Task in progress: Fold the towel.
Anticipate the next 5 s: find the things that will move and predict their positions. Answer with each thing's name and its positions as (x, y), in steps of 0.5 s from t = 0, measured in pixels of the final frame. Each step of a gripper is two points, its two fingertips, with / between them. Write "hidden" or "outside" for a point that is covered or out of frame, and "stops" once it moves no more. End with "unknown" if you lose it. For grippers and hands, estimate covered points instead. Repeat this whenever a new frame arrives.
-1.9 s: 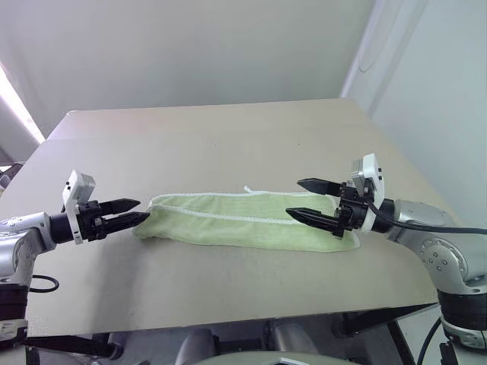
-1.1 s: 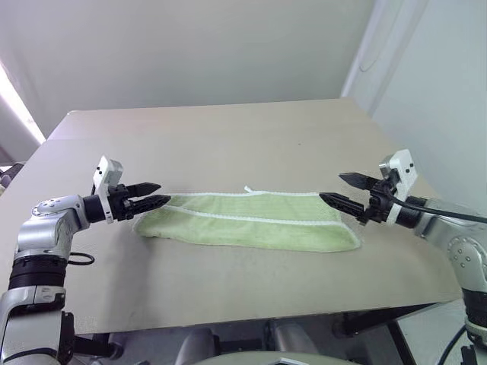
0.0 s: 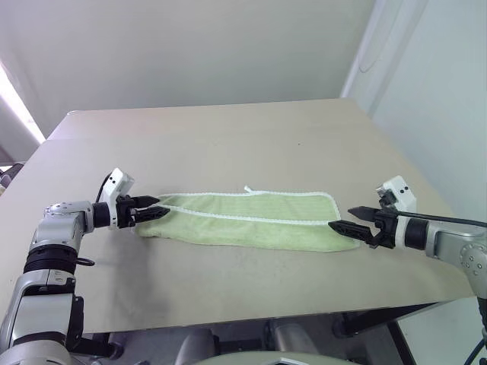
light green towel: (248, 220) (248, 220) (248, 220) (248, 220) (248, 189) (249, 127) (245, 180) (237, 211) (233, 222) stops
left gripper: (160, 200)/(170, 210) (162, 206)/(166, 208) (163, 208)/(165, 211) (162, 208)/(164, 211) (160, 163)/(162, 164) (149, 94)/(152, 96) (145, 167)/(148, 169) (135, 202)/(138, 203) (135, 204)/(138, 205) (145, 197)/(149, 198) (143, 191)/(160, 199)
right gripper: (348, 211)/(328, 224) (348, 214)/(329, 227) (350, 221)/(330, 233) (345, 226)/(334, 233) (354, 171)/(351, 175) (365, 101)/(363, 103) (352, 176)/(349, 179) (345, 216)/(341, 220) (340, 219)/(335, 223) (329, 205)/(325, 208) (327, 201)/(315, 210)

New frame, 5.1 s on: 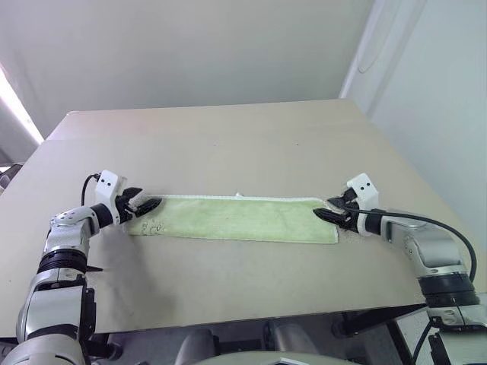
light green towel: (234, 218) (234, 218) (234, 218) (228, 218) (228, 218) (228, 218) (247, 215) (272, 220) (253, 218) (251, 218) (248, 219)
left gripper: (142, 189)/(162, 199) (159, 189)/(177, 204) (183, 194)/(196, 214) (193, 192)/(205, 212) (192, 192)/(204, 212) (191, 189)/(203, 209) (181, 193)/(193, 213) (178, 198)/(188, 222) (182, 201)/(191, 224) (184, 199)/(194, 223) (183, 199)/(194, 221)
right gripper: (327, 200)/(313, 211) (330, 216)/(316, 217) (329, 245)/(322, 232) (329, 244)/(321, 224) (320, 240)/(308, 212) (315, 226)/(310, 216) (335, 215)/(332, 211) (361, 218)/(359, 215) (296, 217)/(293, 218) (280, 220)/(276, 221) (270, 221)/(262, 226)

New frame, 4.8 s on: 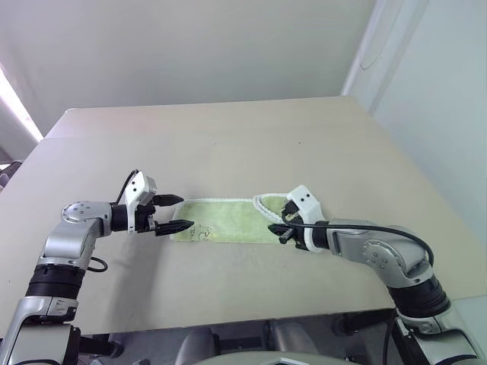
light green towel: (248, 219) (247, 220) (247, 220) (247, 220) (247, 220) (246, 220) (211, 221) (209, 219) (227, 219) (240, 221) (245, 222)
left gripper: (184, 199)/(194, 222) (182, 198)/(193, 220) (169, 211)/(182, 223) (173, 217)/(185, 217) (183, 216)/(194, 214) (193, 223)/(196, 221) (156, 225)/(159, 224) (160, 208)/(164, 208) (207, 207)/(210, 206) (244, 216)/(247, 215) (261, 222)/(264, 222)
right gripper: (271, 225)/(267, 227) (268, 213)/(252, 225) (279, 194)/(257, 205) (288, 186)/(266, 192) (291, 187)/(268, 191) (293, 189)/(270, 193) (286, 200)/(266, 212) (284, 208)/(266, 228) (291, 212)/(273, 232) (300, 215)/(279, 232) (305, 215)/(283, 231)

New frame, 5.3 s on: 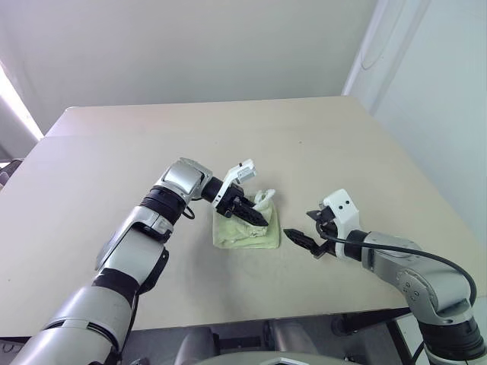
left gripper: (266, 224)/(269, 224) (245, 176)/(253, 194) (239, 161)/(249, 185) (240, 178)/(248, 205) (231, 202)/(235, 231) (223, 188)/(227, 215) (211, 170)/(216, 195) (205, 170)/(211, 198) (192, 192)/(200, 223) (192, 196)/(200, 226) (192, 196)/(200, 226)
right gripper: (306, 213)/(283, 230) (303, 191)/(280, 207) (284, 175)/(262, 194) (273, 188)/(252, 209) (274, 211)/(253, 231) (283, 201)/(264, 221) (293, 186)/(275, 208) (276, 192)/(262, 222) (245, 211)/(239, 248) (244, 213)/(240, 248) (251, 205)/(248, 236)

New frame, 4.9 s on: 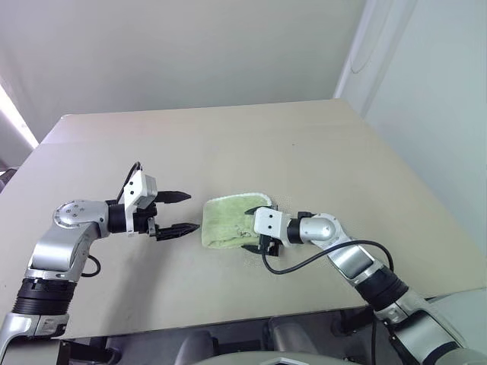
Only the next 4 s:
light green towel: (240, 222) (268, 177) (297, 131) (333, 152) (342, 187) (340, 188) (337, 187) (330, 186) (340, 187)
left gripper: (192, 196)/(200, 226) (192, 197)/(200, 226) (192, 198)/(200, 227) (196, 197)/(205, 226) (197, 199)/(205, 228) (197, 198)/(205, 227) (196, 195)/(205, 224) (196, 191)/(207, 219) (189, 182)/(202, 207)
right gripper: (244, 213)/(241, 246) (276, 172)/(274, 192) (309, 131)/(306, 139) (339, 154)/(336, 161) (344, 195)/(339, 205) (344, 154)/(320, 163) (333, 173)/(317, 182) (325, 175)/(308, 183) (330, 192)/(314, 214)

